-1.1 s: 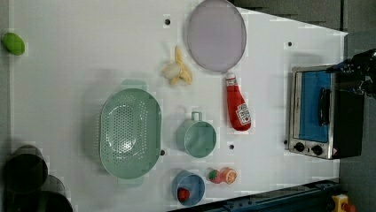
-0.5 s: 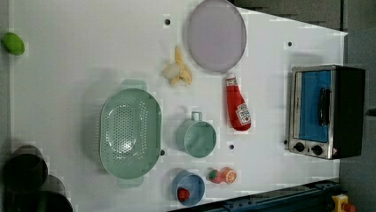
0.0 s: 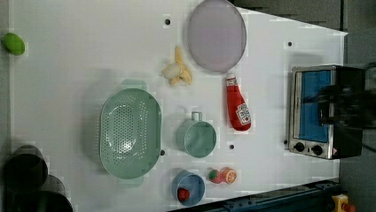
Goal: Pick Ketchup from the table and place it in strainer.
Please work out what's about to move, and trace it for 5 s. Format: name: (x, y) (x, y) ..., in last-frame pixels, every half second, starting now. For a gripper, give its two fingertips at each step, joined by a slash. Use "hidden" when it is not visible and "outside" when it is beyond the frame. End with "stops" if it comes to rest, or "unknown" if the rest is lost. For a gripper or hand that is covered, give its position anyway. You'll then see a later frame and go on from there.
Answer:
red ketchup bottle: (237, 105) (237, 105) (237, 105) (237, 105) (236, 104) (246, 103) (278, 104) (288, 106) (244, 113) (190, 119) (140, 134)
black robot gripper: (303, 101)/(320, 121) (265, 107)/(284, 113) (252, 107)/(266, 108) (239, 113)/(251, 114) (232, 116)/(243, 116) (241, 115)/(251, 116) (271, 119)/(282, 120) (279, 123)/(292, 125) (236, 132)/(249, 135) (179, 138)/(192, 142) (129, 151)/(141, 153)

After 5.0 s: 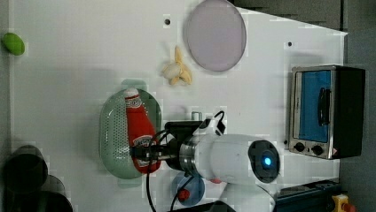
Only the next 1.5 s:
red ketchup bottle: (141, 134) (130, 135) stops
black robot gripper: (130, 151)/(142, 153) (118, 151)/(130, 151) (143, 133)/(164, 138) (208, 104)/(233, 121)

